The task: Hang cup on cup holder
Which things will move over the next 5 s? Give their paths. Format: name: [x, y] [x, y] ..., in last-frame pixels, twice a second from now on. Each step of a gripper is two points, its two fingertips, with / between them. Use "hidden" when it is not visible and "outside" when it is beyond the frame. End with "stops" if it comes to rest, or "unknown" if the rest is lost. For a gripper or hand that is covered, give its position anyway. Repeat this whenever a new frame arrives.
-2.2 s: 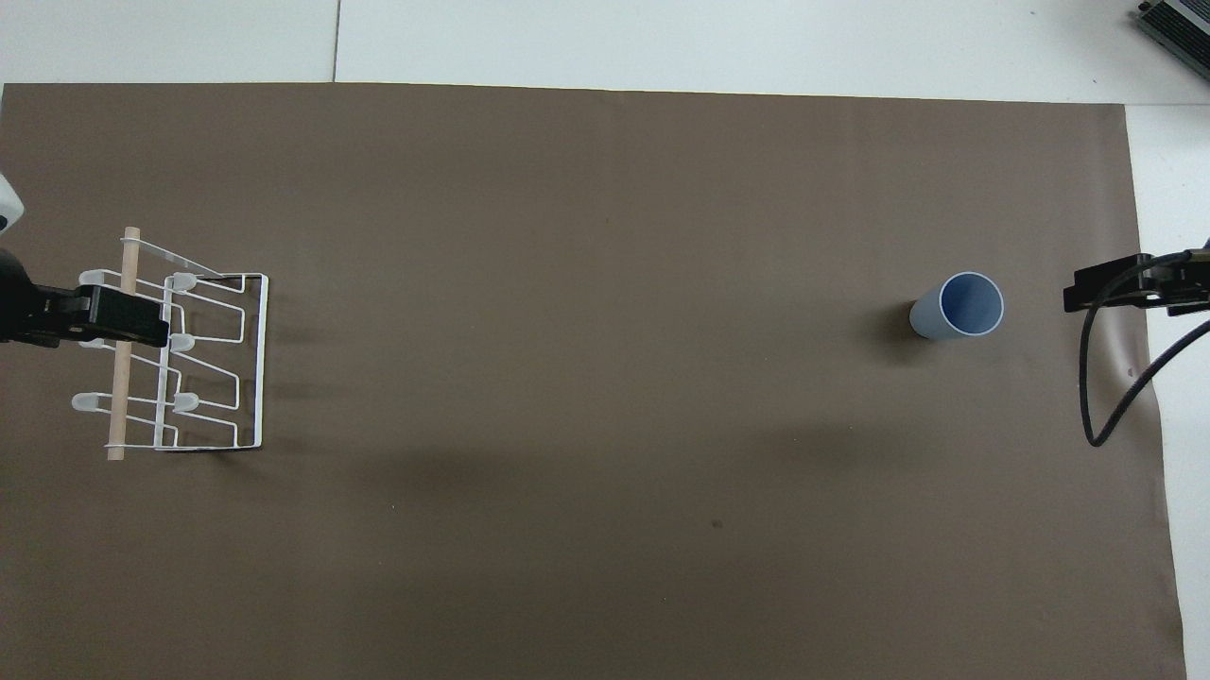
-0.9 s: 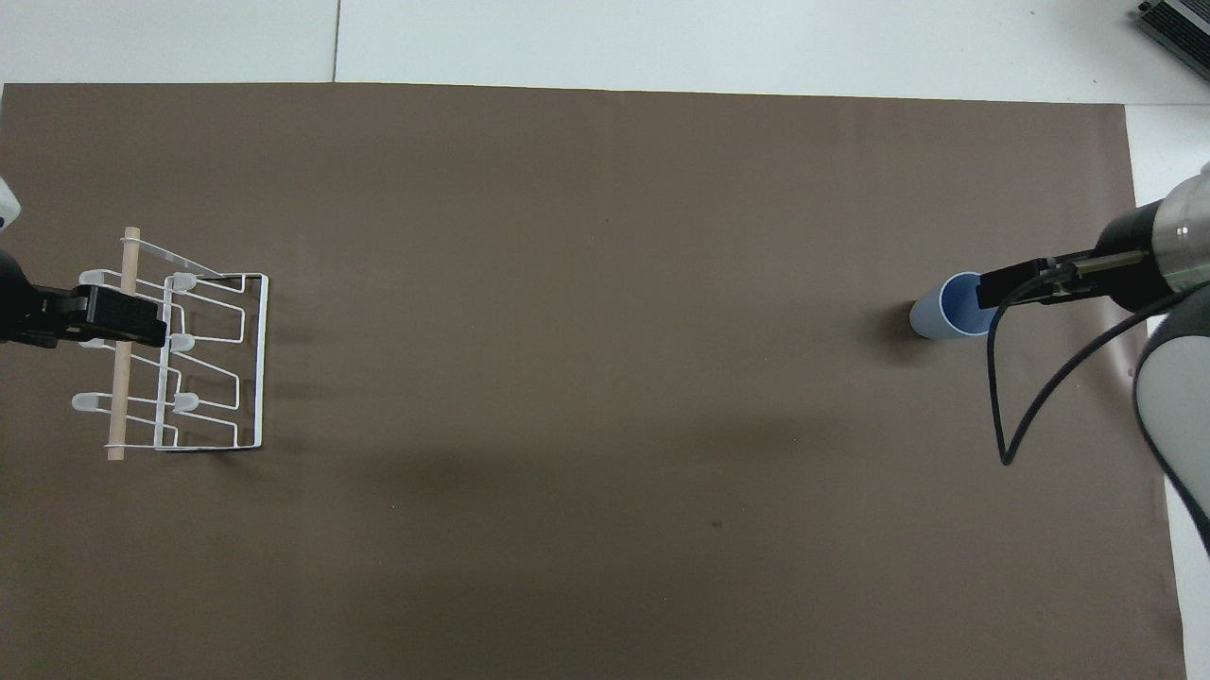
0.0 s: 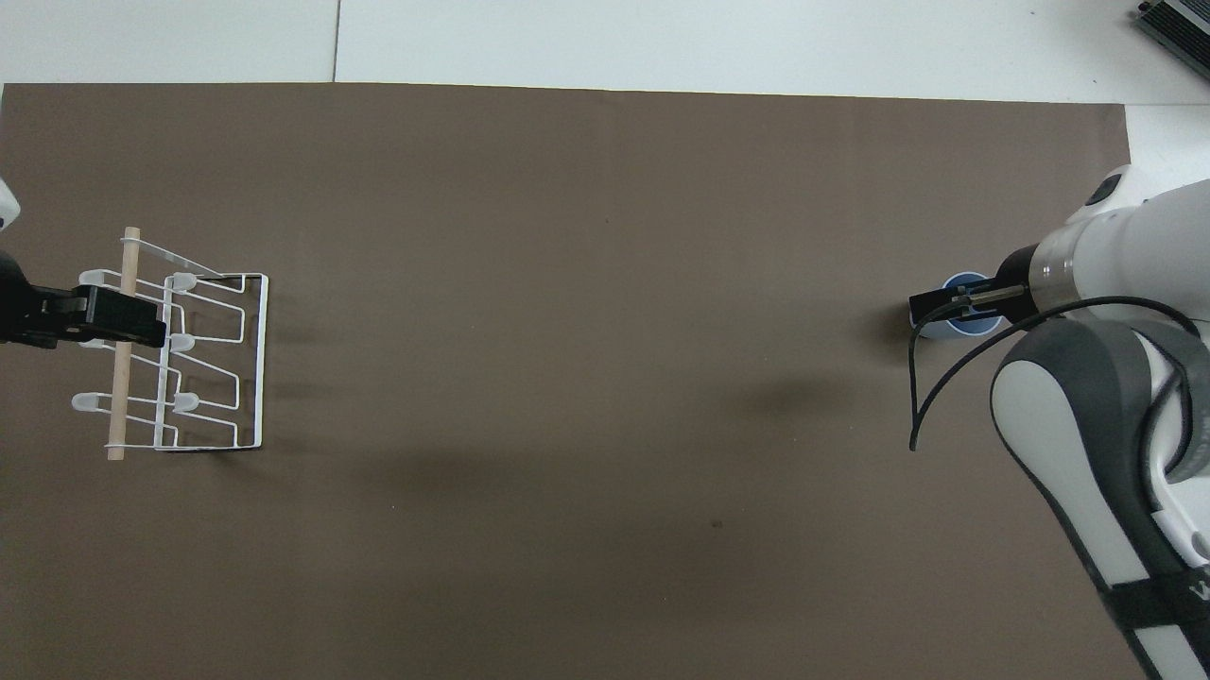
blue plastic cup: [957, 306] [957, 306] [957, 306] [957, 306] [957, 306] [957, 306] [957, 306] [960, 300] [979, 275] [1011, 247] [1037, 250]
robot's left gripper: [153, 333]/[52, 335] [158, 338]/[57, 340] [158, 340]/[57, 342] [158, 341]/[57, 343] [158, 341]/[57, 343] [158, 341]/[57, 343] [161, 350]/[60, 352] [168, 371]/[69, 373] [167, 387]/[66, 396] [162, 380]/[66, 405] [185, 363]/[104, 420]
robot's right gripper: [1004, 301]/[923, 312] [985, 296]/[910, 306] [972, 300]/[902, 309] [960, 307]/[902, 316] [956, 308]/[924, 316] [943, 311]/[935, 313] [941, 312]/[937, 313] [943, 306]/[939, 307] [957, 281]/[953, 282] [997, 254]/[992, 255] [1022, 258]/[1018, 259]

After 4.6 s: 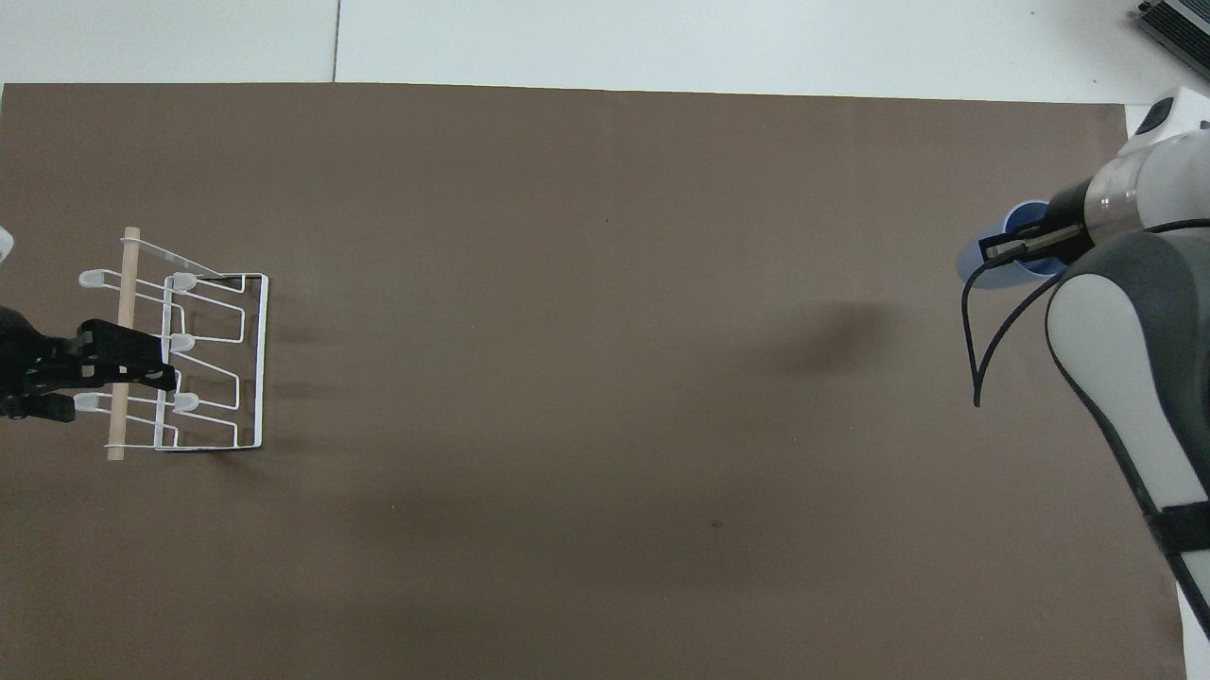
blue plastic cup: [1015, 244] [1042, 251] [1021, 256] [918, 260] [761, 264] [652, 287] [557, 314] [499, 331] [488, 329] stops
robot's left gripper: [164, 378]/[68, 407] [187, 360]/[111, 422] [203, 326]/[160, 416] [178, 286]/[162, 391] [201, 270]/[195, 379] [233, 243]/[234, 359] [367, 246]/[364, 360] [391, 253]/[394, 361] [425, 277]/[425, 385] [464, 277]/[468, 384] [463, 279]/[468, 384]
robot's right gripper: [998, 252]/[994, 253] [1029, 259]/[1024, 260] [999, 263]/[994, 264] [918, 268]/[913, 269] [749, 268]/[745, 268] [640, 278]/[636, 278] [533, 318]/[528, 318] [480, 329]/[474, 328] stops

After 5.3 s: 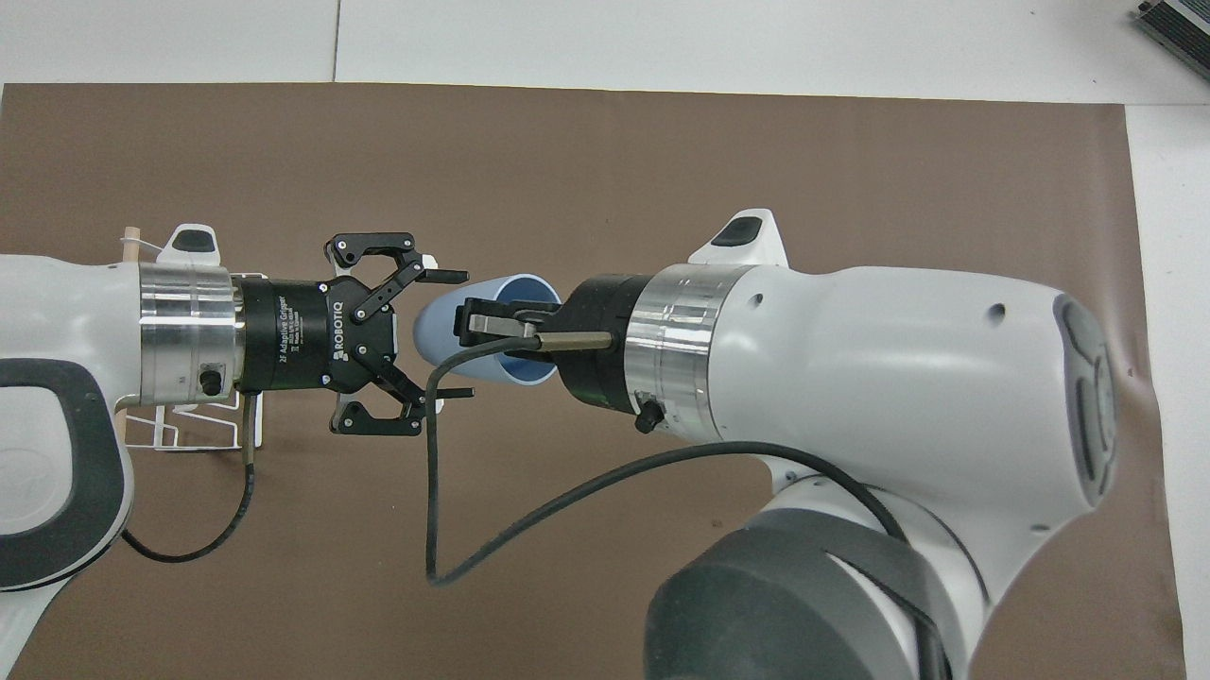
blue plastic cup: [488, 329] [488, 331] [486, 331] [458, 342] [409, 363] [310, 344] [225, 305] [169, 273] [137, 248] [130, 250] [135, 260]
robot's left gripper: [459, 278]/[465, 384] [466, 291]/[470, 369] [466, 292]/[469, 370] [437, 299]/[437, 376] [390, 313]/[380, 385] [289, 290]/[265, 356] [194, 245]/[155, 306] [134, 212]/[84, 265] [132, 191]/[85, 241] [133, 205]/[87, 253] [132, 222]/[85, 271]
robot's right gripper: [473, 322]/[468, 321] [474, 323]/[468, 322] [474, 324]/[468, 323] [504, 329]/[439, 320] [528, 331]/[427, 318] [577, 292]/[483, 306] [669, 295]/[585, 339] [762, 324]/[684, 373] [860, 338]/[771, 376] [985, 315]/[889, 335] [1058, 305]/[959, 314]

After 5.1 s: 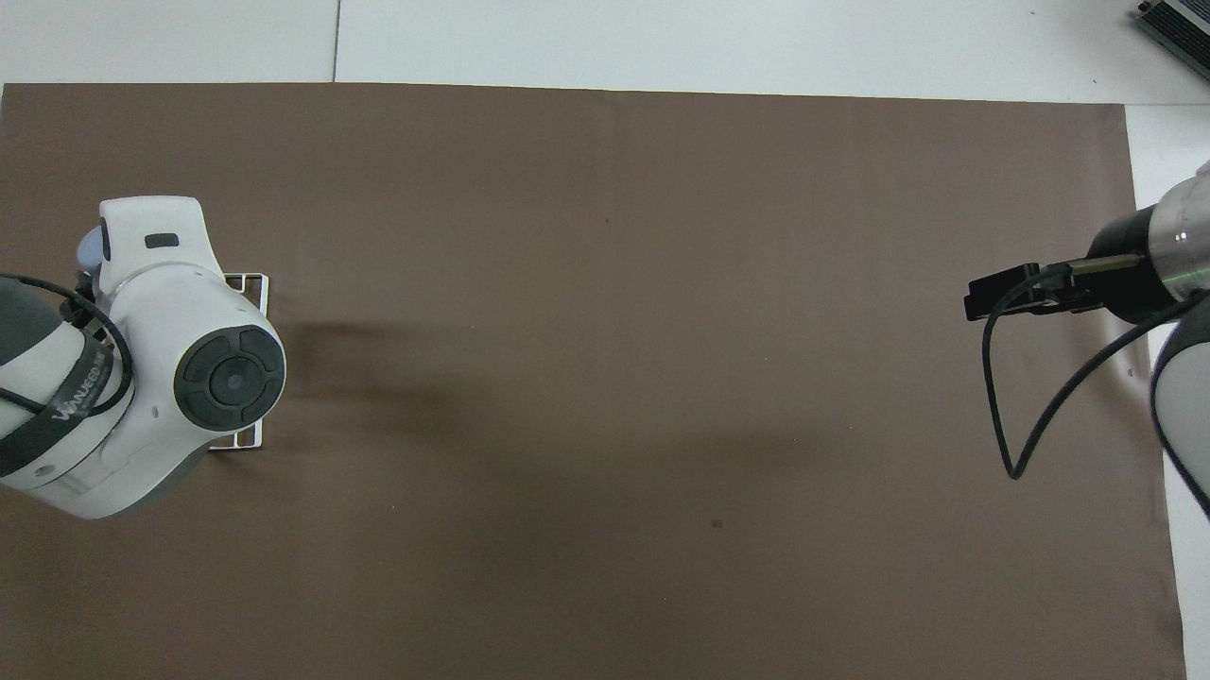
blue plastic cup: [136, 263] [150, 269] [169, 274] [213, 287] stops
robot's left gripper: [133, 226]/[85, 275] [143, 232]/[98, 281] [154, 235]/[111, 284] [165, 223]/[107, 290] [170, 201]/[113, 271] [157, 195]/[94, 267] [169, 255]/[68, 298] [179, 309]/[68, 319] [185, 347]/[79, 341] [165, 335]/[65, 338] [151, 315]/[44, 313]
robot's right gripper: [1077, 302]/[979, 309] [1124, 294]/[1026, 296] [1142, 304]/[1047, 304] [1134, 316]/[1040, 316] [1123, 317]/[1029, 314] [1122, 314]/[1028, 311] [1141, 313]/[1042, 313] stops

